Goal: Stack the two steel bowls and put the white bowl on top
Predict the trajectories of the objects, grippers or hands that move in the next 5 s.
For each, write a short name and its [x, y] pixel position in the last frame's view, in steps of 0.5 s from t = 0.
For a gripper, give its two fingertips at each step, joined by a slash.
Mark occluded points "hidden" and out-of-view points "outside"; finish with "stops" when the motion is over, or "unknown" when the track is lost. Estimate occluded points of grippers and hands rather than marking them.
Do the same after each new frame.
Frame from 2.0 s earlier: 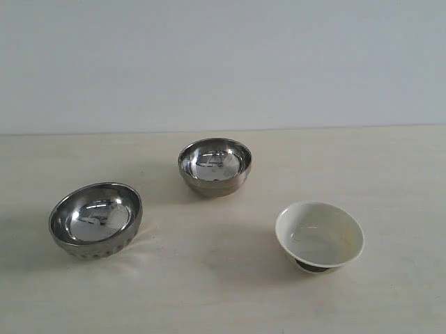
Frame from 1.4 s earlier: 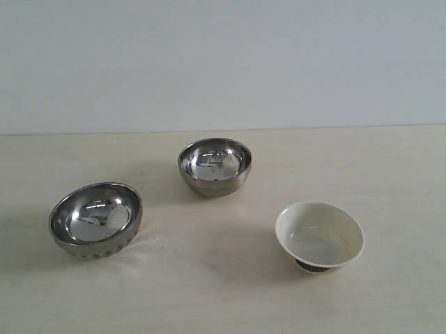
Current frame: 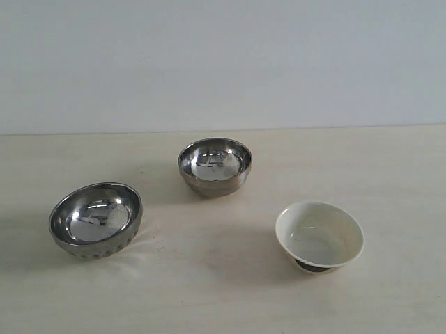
smooth steel bowl: [215, 167] [215, 167] [215, 167] [215, 167] [215, 167] [215, 167] [215, 167] [214, 168] [223, 180] [210, 231] [187, 268]
robot's right gripper: outside outside [349, 47]/[419, 60] [223, 116]/[279, 119] [208, 152]/[258, 158] [209, 168]/[258, 173] [210, 173]/[258, 178] [226, 176]/[245, 178] [246, 171]/[248, 171] [230, 215]/[231, 215] [208, 251]/[209, 250]

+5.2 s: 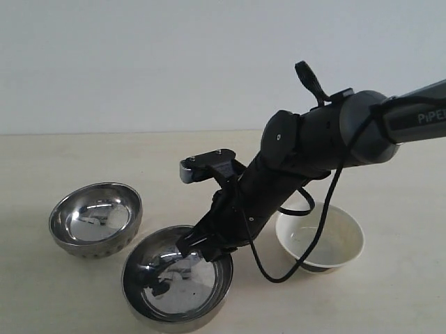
smooth steel bowl: [178, 279] [181, 280] [185, 283] [183, 284] [182, 284] [182, 284] [182, 284] [182, 284] [182, 284] [182, 284] [189, 279]
dimpled steel bowl: [95, 221] [95, 221] [95, 221] [95, 221] [95, 221] [95, 221] [95, 221] [94, 226] [82, 192] [158, 229] [186, 256]
robot's right gripper: [204, 254]/[205, 254] [207, 253]/[208, 252] [210, 257]/[211, 256] [211, 265]/[212, 264] [195, 257]/[223, 242] [159, 161]/[192, 155] [114, 205]/[145, 197] [125, 209]/[129, 208] [107, 170]/[108, 169] [198, 203]/[200, 203] [216, 230]/[217, 229]

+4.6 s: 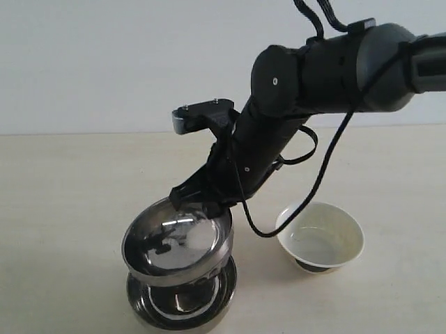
smooth steel bowl: [182, 284] [190, 278] [189, 279] [188, 279] [188, 279] stops
dimpled steel bowl: [178, 241] [187, 260] [187, 264] [186, 268] [187, 270] [188, 269] [188, 268] stops
robot's right gripper: [206, 212]/[207, 211] [214, 230]/[215, 230] [198, 238]/[222, 224] [210, 210]/[210, 210] [213, 232]/[213, 232] [186, 272]/[186, 272] [176, 316]/[176, 316] [174, 299]/[174, 298] [181, 305]/[181, 305] [178, 278]/[178, 278] [256, 195]/[279, 179]

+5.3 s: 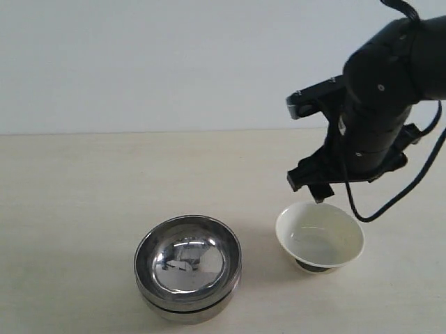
white bowl: [319, 237] [319, 237] [310, 228] [299, 195] [222, 213] [190, 241] [186, 251] [192, 253] [196, 254] stops
robot's right gripper: [314, 196]/[361, 176] [335, 214]/[382, 207] [338, 232]/[343, 231] [333, 185]/[333, 185] [248, 198]/[249, 198] [217, 222]/[218, 222] [213, 233]/[213, 233] [198, 234]/[222, 226] [183, 198]/[208, 191] [202, 219]/[202, 219] [202, 193]/[203, 193]

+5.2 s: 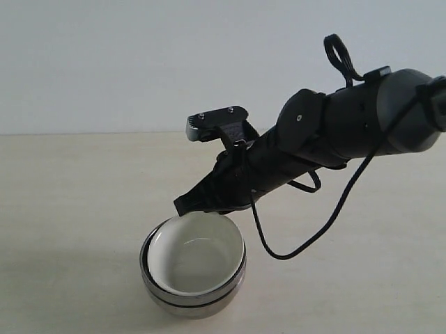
robot's right gripper: [202, 205]/[202, 205] [203, 207]/[203, 207] [227, 218]/[227, 218] [237, 246]/[237, 246] [233, 240]/[234, 239] [181, 209]/[181, 208] [172, 221]/[173, 220] [171, 213]/[171, 213] [184, 229]/[185, 229] [225, 269]/[225, 269] [220, 253]/[221, 253]

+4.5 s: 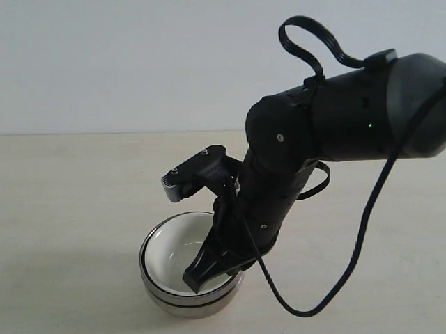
robot's right gripper: [225, 269]/[225, 269] [220, 253]/[221, 253] [238, 119]/[238, 119] outside outside outside outside outside outside outside outside

